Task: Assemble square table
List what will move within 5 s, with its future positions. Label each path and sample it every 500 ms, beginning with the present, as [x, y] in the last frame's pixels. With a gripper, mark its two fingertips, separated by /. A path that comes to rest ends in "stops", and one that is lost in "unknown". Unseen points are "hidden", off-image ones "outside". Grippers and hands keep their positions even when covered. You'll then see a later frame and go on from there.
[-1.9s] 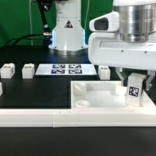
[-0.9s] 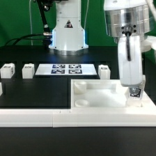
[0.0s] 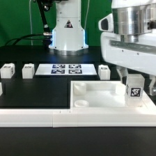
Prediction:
white table leg: [135, 91] [135, 91] [135, 91] [135, 91] [134, 91] [133, 91] [131, 91] stops
white square tabletop: [107, 96] [107, 96] [107, 96] [107, 96] [106, 94] [106, 92] [104, 94] [104, 96] stops
gripper: [129, 84]/[149, 93] [121, 88]/[153, 88] [126, 88]/[146, 90] [129, 88]/[141, 91] [132, 87]/[133, 92] [134, 86]/[131, 92] [134, 85]/[129, 95] [138, 73]/[133, 84] [136, 76]/[131, 87] [136, 76]/[131, 87] [133, 65]/[144, 72]

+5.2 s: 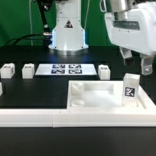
gripper: [130, 66]/[145, 72] [124, 62]/[147, 65] [120, 65]/[148, 66] [109, 67]/[132, 66] [107, 68]/[130, 66] [100, 65]/[121, 63] [95, 65]/[116, 66] [95, 68]/[115, 69] [98, 71]/[118, 72] [94, 72]/[113, 73] [97, 72]/[109, 73]

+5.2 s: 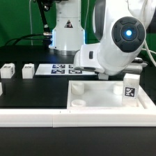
white table leg: [103, 72] [101, 68] [92, 54] [88, 52] [85, 47] [88, 55] [85, 59] [71, 68] [76, 70] [81, 76] [79, 82]
gripper: [99, 72]/[107, 73] [98, 72]/[107, 73] [81, 49]/[91, 49] [81, 50]/[92, 49] [76, 43]/[89, 43] [76, 52]/[90, 51] [79, 54]/[93, 53] [63, 62]/[77, 62] [72, 66]/[86, 67] [72, 69]/[86, 70] [70, 75]/[84, 76]

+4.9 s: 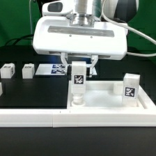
white table leg: [79, 81] [81, 85] [80, 87] [79, 88] [79, 88] [79, 88] [79, 88] [79, 88] [77, 87] [82, 89] [84, 89]
gripper: [71, 75]/[84, 76] [73, 78]/[87, 79] [72, 82]/[85, 83] [67, 82]/[91, 84] [64, 82]/[93, 85] [64, 73]/[95, 72] [63, 80]/[94, 78] [60, 82]/[91, 81] [68, 82]/[83, 82] [74, 82]/[86, 84] [77, 81]/[84, 85]

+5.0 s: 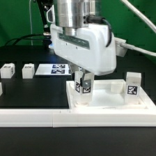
gripper: [77, 81]/[84, 85] [77, 82]/[76, 86] [77, 81]/[98, 87] [69, 84]/[98, 87] [68, 86]/[99, 85] [70, 86]/[97, 86] [77, 86]/[90, 87] [77, 85]/[82, 89] [79, 85]/[80, 89] [71, 83]/[91, 87] [71, 86]/[101, 87]

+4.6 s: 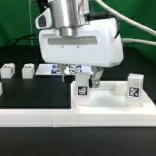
gripper: [69, 83]/[91, 87] [71, 87]/[100, 88] [78, 87]/[89, 89] [81, 86]/[83, 91] [75, 84]/[85, 92] [68, 84]/[93, 89] [66, 88]/[92, 88] [74, 87]/[85, 89] [79, 87]/[80, 92] [74, 86]/[87, 93] [70, 86]/[95, 90]

